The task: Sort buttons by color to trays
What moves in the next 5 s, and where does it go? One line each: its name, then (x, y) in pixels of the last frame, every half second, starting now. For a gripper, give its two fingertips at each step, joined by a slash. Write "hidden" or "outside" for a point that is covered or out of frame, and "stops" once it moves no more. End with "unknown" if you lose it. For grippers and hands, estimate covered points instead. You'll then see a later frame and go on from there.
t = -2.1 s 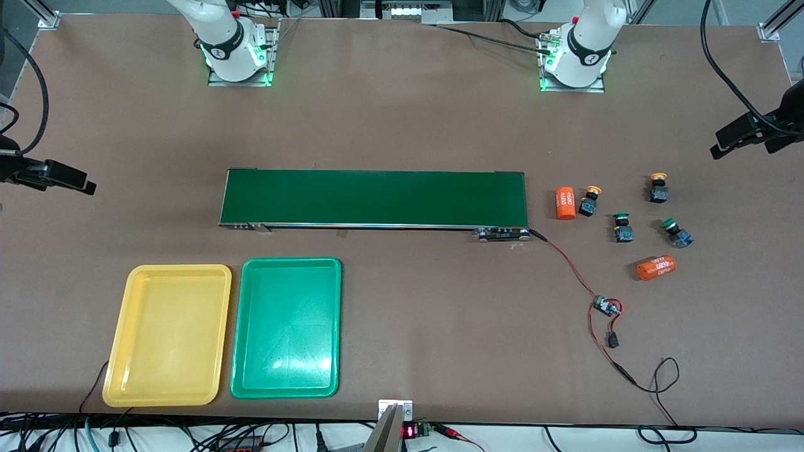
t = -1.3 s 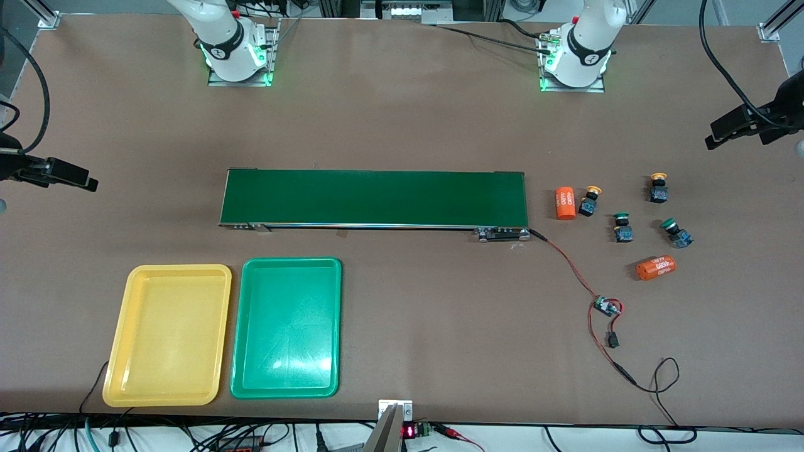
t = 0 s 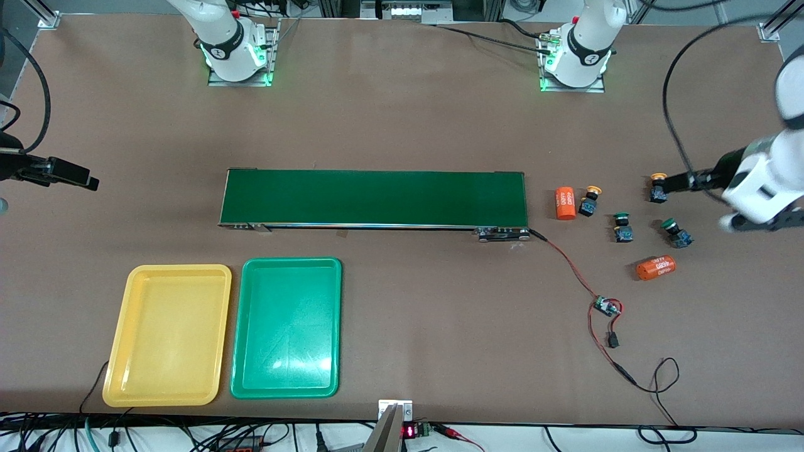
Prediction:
orange cylinder: (656, 267) (656, 267) (656, 267) (656, 267) (656, 267) (656, 267) (656, 267) (656, 267) (654, 269) (640, 270) (604, 255)
robot's left gripper: (665, 188)/(709, 185) (641, 239)/(682, 244) (654, 245)/(683, 270) (652, 246)/(668, 279) (654, 250)/(666, 283) (651, 252)/(663, 284) (647, 250)/(657, 281) (645, 254)/(654, 281) (649, 263)/(654, 280) (633, 261)/(638, 280) (599, 249)/(601, 268)

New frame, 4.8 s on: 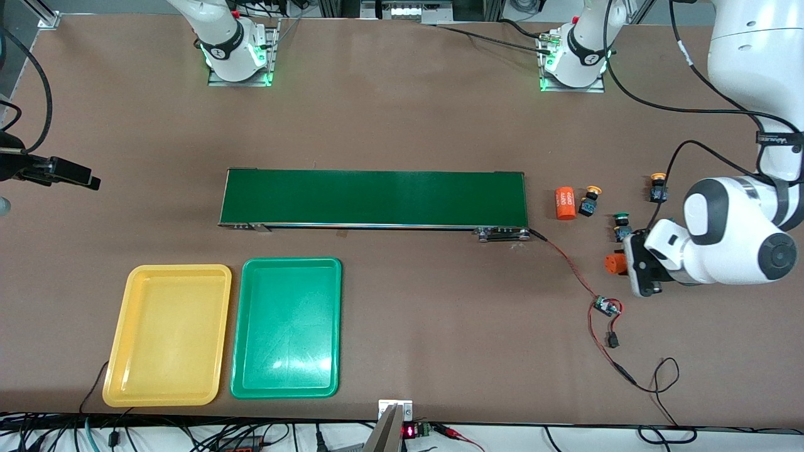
orange cylinder: (623, 262) (565, 240) (526, 210) (505, 196) (496, 194) (489, 195) (481, 195) (473, 196) (466, 196) (458, 196) (451, 196)
robot's left gripper: (617, 253)/(621, 272) (560, 231)/(560, 250) (511, 190)/(508, 208) (503, 188)/(499, 205) (507, 185)/(501, 216) (564, 200)/(568, 234) (556, 201)/(577, 229) (548, 205)/(580, 216) (552, 203)/(583, 209) (551, 196)/(581, 201) (551, 195)/(576, 200)
robot's right gripper: (54, 182)/(97, 185) (53, 182)/(97, 185) (54, 182)/(97, 185) (54, 181)/(98, 185) (56, 179)/(99, 183) (59, 178)/(102, 181) (68, 171)/(110, 174) (87, 159)/(127, 161) (118, 157)/(158, 159) (122, 157)/(164, 157) (122, 159)/(164, 157)

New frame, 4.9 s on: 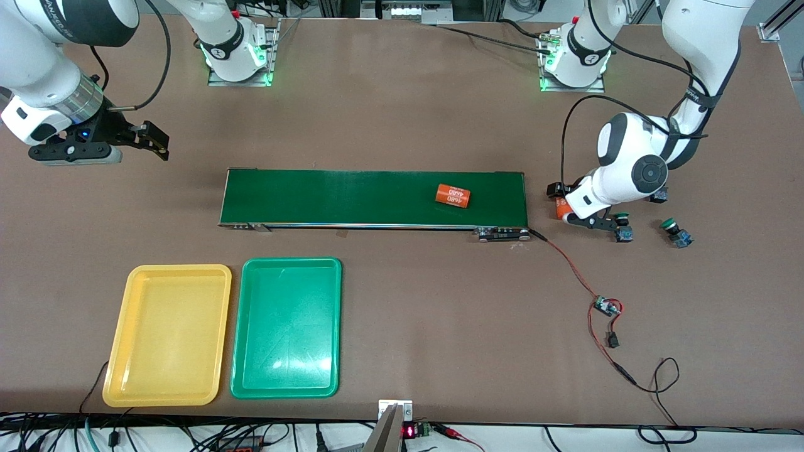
orange cylinder: (452, 196) (444, 195) (436, 195) (428, 195) (421, 195) (413, 195) (404, 195) (396, 195) (388, 195) (380, 195) (372, 195)
orange cylinder: (564, 202) (563, 202) (562, 202) (567, 207) (551, 202) (520, 191) (511, 191) (499, 193) (493, 196) (486, 196) (478, 196)
robot's left gripper: (551, 195)/(578, 200) (552, 197)/(574, 202) (550, 201)/(571, 205) (554, 205)/(570, 208) (555, 198)/(572, 205) (519, 179)/(530, 195) (519, 187)/(519, 205) (504, 187)/(502, 204) (503, 184)/(500, 211) (556, 202)/(564, 236) (567, 207)/(597, 230)

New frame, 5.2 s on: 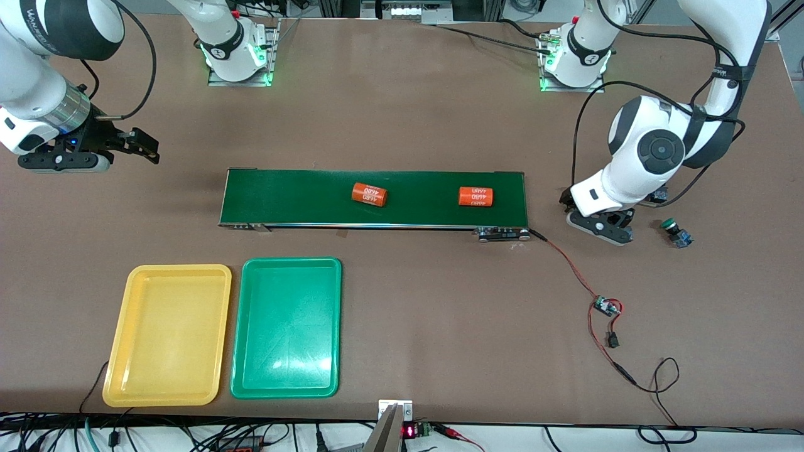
orange cylinder: (368, 195) (361, 193) (353, 193) (347, 193) (339, 193) (332, 193) (324, 193) (317, 193) (309, 193) (302, 192) (294, 192)
orange cylinder: (475, 196) (468, 196) (460, 196) (453, 196) (445, 196) (437, 196) (430, 196) (422, 196) (415, 196) (407, 196) (400, 196)
yellow-capped push button: hidden (578, 200) (578, 200) (578, 200) (576, 201) (559, 201) (535, 199) (511, 197) (498, 196) (491, 196) (483, 196)
robot's left gripper: (568, 210)/(603, 223) (581, 213)/(614, 215) (566, 208)/(596, 204) (562, 209)/(587, 206) (569, 207)/(579, 206) (558, 215)/(570, 215) (518, 203)/(530, 204) (499, 199)/(511, 200) (504, 207)/(538, 209) (620, 216)/(653, 209) (662, 191)/(689, 180)

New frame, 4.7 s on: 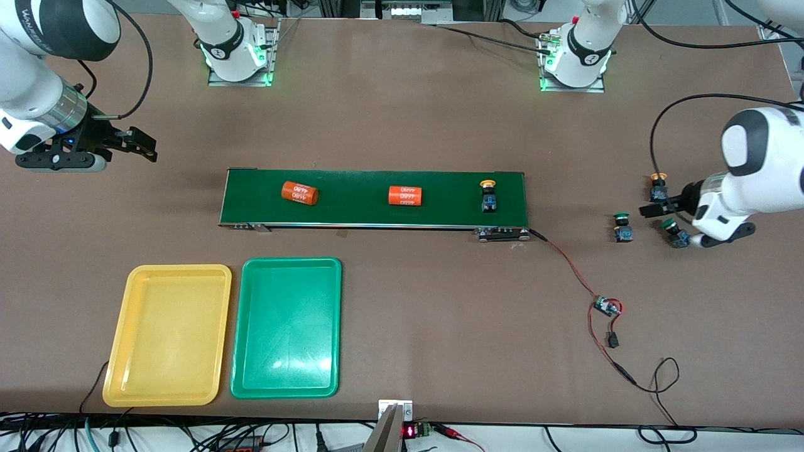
orange cylinder: (299, 192) (292, 192) (285, 192) (277, 192) (269, 192) (261, 192) (254, 192) (245, 192) (237, 192) (226, 193) (215, 194)
orange cylinder: (404, 196) (397, 196) (389, 196) (382, 195) (374, 195) (366, 195) (358, 195) (351, 195) (343, 195) (335, 195) (328, 195)
yellow-capped push button: (489, 196) (480, 196) (473, 196) (466, 196) (458, 196) (450, 196) (442, 196) (435, 196) (427, 195) (419, 195) (411, 195)
yellow-capped push button: (658, 188) (658, 188) (658, 188) (660, 189) (663, 190) (652, 194) (558, 192) (505, 196) (499, 200) (493, 200) (487, 200)
robot's left gripper: (643, 211)/(674, 201) (655, 184)/(683, 174) (647, 185)/(677, 182) (645, 185)/(674, 186) (660, 189)/(674, 189) (643, 192)/(658, 195) (546, 186)/(561, 189) (497, 196)/(511, 198) (491, 199)/(505, 198) (487, 196)/(507, 195) (528, 212)/(561, 204)
robot's right gripper: (111, 158)/(153, 159) (111, 158)/(153, 159) (111, 158)/(153, 159) (111, 158)/(153, 159) (110, 157)/(151, 158) (110, 157)/(151, 157) (154, 156)/(195, 158) (215, 150)/(254, 155) (271, 153)/(307, 159) (285, 158)/(320, 162) (298, 176)/(332, 180)

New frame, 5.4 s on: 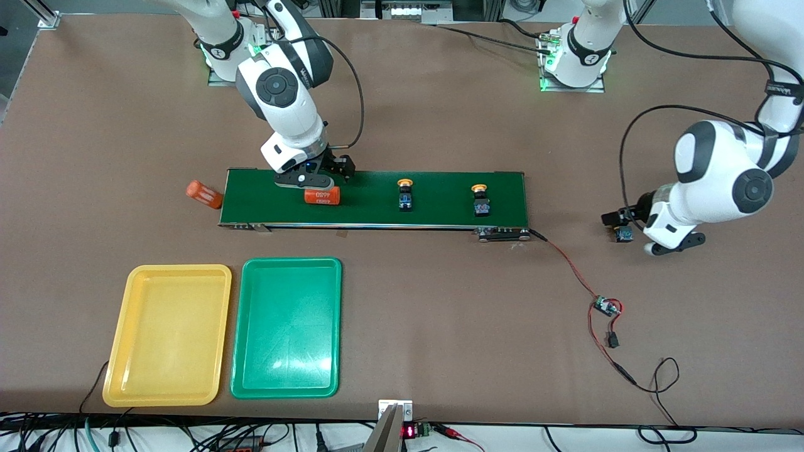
orange cylinder: (322, 195) (314, 195) (307, 195) (300, 195) (292, 194) (285, 193) (278, 193) (270, 193) (263, 193) (256, 193) (248, 193)
yellow-capped push button: (404, 195) (397, 195) (390, 195) (382, 195) (375, 195) (368, 195) (363, 195) hidden hidden hidden (185, 237)
yellow-capped push button: (481, 200) (473, 200) (466, 200) (458, 200) (450, 200) (443, 200) (436, 199) (428, 199) (421, 198) (414, 198) (407, 198)
green-capped push button: (623, 227) (623, 227) (623, 227) (619, 225) (582, 212) (523, 195) (500, 190) (500, 194) (500, 196) (497, 197) (491, 197)
robot's left gripper: (605, 219)/(636, 211) (616, 227)/(649, 225) (608, 234)/(638, 233) (616, 231)/(630, 231) (571, 217)/(586, 219) (512, 197)/(526, 199) (490, 194)/(504, 196) (495, 201)/(509, 204) (496, 202)/(510, 205) (501, 199)/(535, 204) (611, 205)/(645, 202)
robot's right gripper: (310, 177)/(344, 180) (318, 175)/(351, 178) (320, 176)/(354, 180) (322, 179)/(356, 184) (325, 179)/(358, 184) (333, 181)/(366, 186) (338, 183)/(371, 189) (341, 191)/(369, 196) (349, 197)/(360, 198) (315, 197)/(327, 199) (195, 229)/(209, 231)

